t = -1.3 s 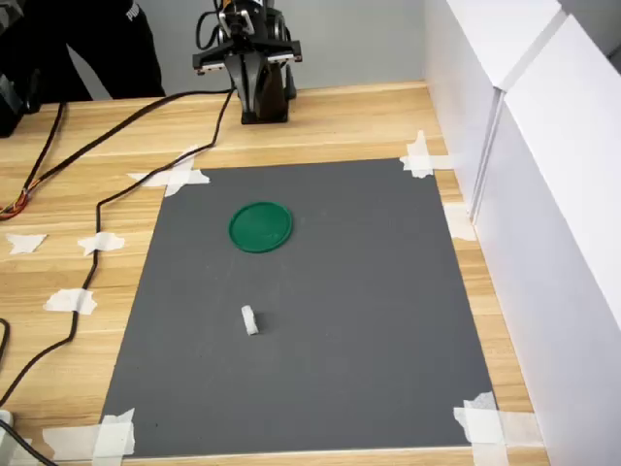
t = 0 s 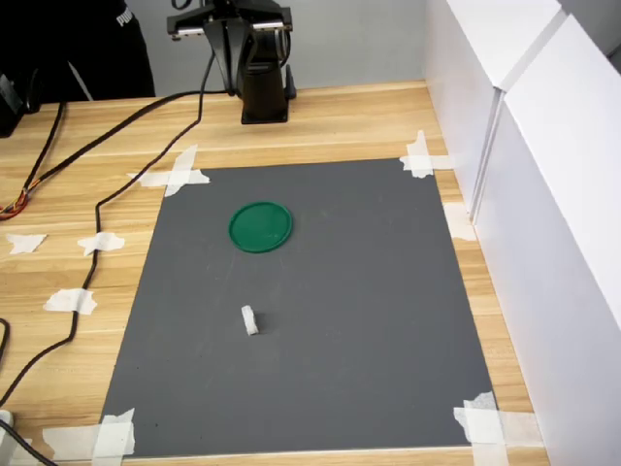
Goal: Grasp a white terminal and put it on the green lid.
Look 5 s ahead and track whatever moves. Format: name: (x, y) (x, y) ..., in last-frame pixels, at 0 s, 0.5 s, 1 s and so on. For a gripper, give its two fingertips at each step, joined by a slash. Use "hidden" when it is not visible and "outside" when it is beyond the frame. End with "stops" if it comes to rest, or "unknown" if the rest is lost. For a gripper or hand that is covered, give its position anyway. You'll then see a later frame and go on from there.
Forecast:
small white terminal: (249, 320) (249, 320) (249, 320) (249, 320) (249, 320) (249, 320) (249, 320) (249, 320) hidden hidden (239, 265)
gripper: (234, 95)/(234, 95) (218, 120)/(218, 120) (241, 142)/(212, 149) (253, 175)/(183, 197) (259, 239)/(194, 270) (271, 256)/(211, 288) (271, 283)/(212, 315) (278, 294)/(220, 326) (277, 303)/(225, 333) (264, 311)/(240, 325) (253, 304)/(244, 308)

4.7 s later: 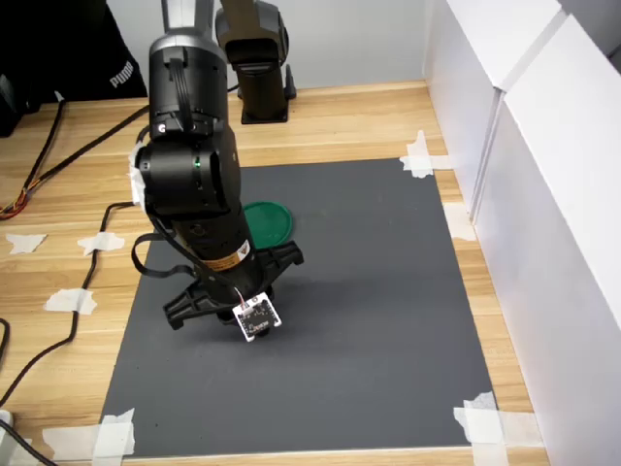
small white terminal: hidden (239, 265) (245, 238) (252, 212) (256, 208) (256, 215) stops
gripper: (256, 316)/(248, 320) (242, 265)/(232, 270) (253, 183)/(246, 188) (253, 193)/(246, 197) (257, 207)/(250, 211) (270, 206)/(245, 222) (266, 183)/(230, 200) (189, 104)/(188, 104) (195, 56)/(195, 56) (239, 91)/(238, 91) (240, 96)/(240, 96)

